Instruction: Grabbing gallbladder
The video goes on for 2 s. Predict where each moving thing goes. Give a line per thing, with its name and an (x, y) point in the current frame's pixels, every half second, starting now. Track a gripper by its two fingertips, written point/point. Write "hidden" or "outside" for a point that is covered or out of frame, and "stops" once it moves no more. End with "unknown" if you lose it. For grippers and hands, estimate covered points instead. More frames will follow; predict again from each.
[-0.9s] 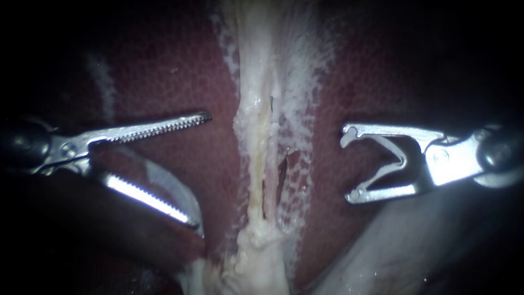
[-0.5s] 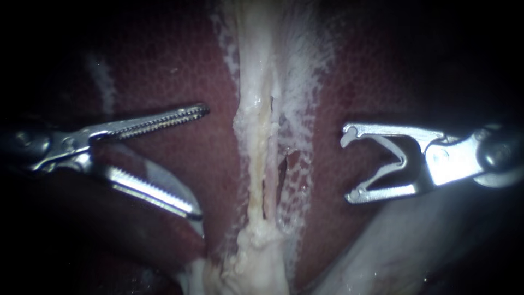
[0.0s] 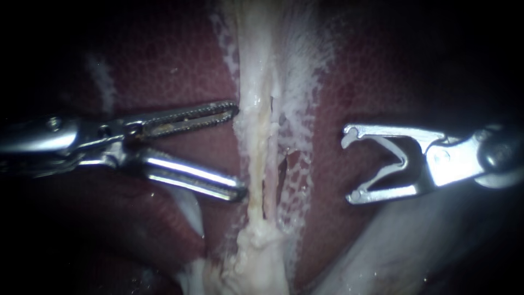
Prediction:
left gripper: (237, 107)/(245, 195) (238, 98)/(248, 173) (247, 103)/(257, 160) (255, 112)/(262, 143) (258, 120)/(260, 128)

